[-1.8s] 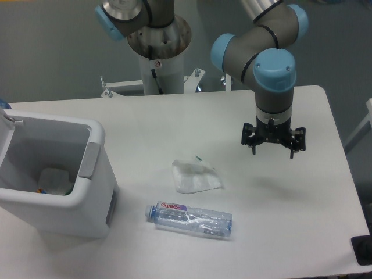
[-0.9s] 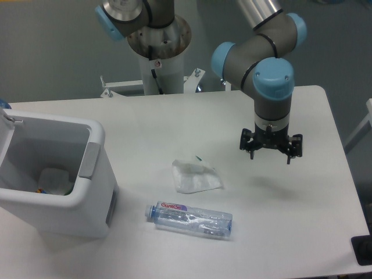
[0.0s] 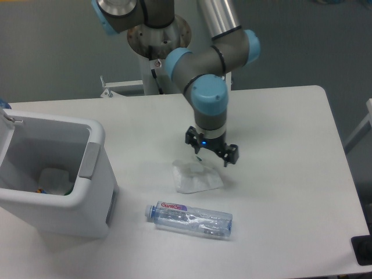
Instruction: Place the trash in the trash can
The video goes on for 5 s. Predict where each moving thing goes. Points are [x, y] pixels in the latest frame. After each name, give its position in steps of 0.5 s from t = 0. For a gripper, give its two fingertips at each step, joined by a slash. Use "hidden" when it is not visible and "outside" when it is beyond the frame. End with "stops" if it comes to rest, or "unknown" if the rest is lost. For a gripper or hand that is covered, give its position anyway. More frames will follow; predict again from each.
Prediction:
crumpled white plastic wrapper: [196, 176] [196, 176] [200, 179] [207, 176] [212, 179] [205, 184] [175, 167] [135, 165] [94, 170] [62, 175] [63, 177]
gripper: [225, 162]/[198, 151] [213, 170]/[191, 153] [201, 172]/[190, 163] [199, 168]/[199, 168] [207, 165]/[207, 165] [196, 175]/[196, 175] [166, 159]/[166, 159] [90, 139]/[90, 139] [51, 146]/[43, 141] [61, 152]/[32, 135] [138, 171]/[103, 158]

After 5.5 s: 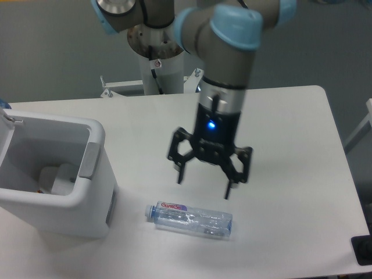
clear plastic water bottle: [190, 220] [190, 220] [190, 220] [190, 220] [190, 221] [190, 219] [190, 212] [197, 213] [213, 219] [217, 230] [201, 227]
gripper: [226, 194]/[184, 181] [238, 212]/[201, 196] [207, 210]/[184, 187] [175, 223]/[159, 197] [172, 226]/[158, 200] [176, 235]/[162, 208] [179, 230]/[169, 213] [183, 232]/[173, 217] [208, 242]/[194, 227] [216, 254]/[198, 240] [213, 247]/[193, 234]

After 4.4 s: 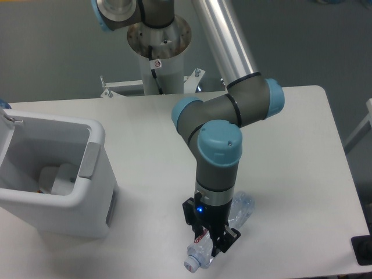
clear plastic water bottle: [220, 231] [204, 228] [188, 225] [123, 194] [57, 163] [32, 156] [39, 168] [46, 180] [47, 183] stops
gripper: [217, 254]/[200, 240] [215, 249]/[196, 236] [200, 238]/[175, 225] [138, 203]/[109, 181] [45, 168]/[19, 137] [16, 166]/outside [20, 172]/outside [78, 179]/[47, 139] [210, 179]/[169, 150] [282, 169]/[240, 150] [309, 175]/[269, 168]

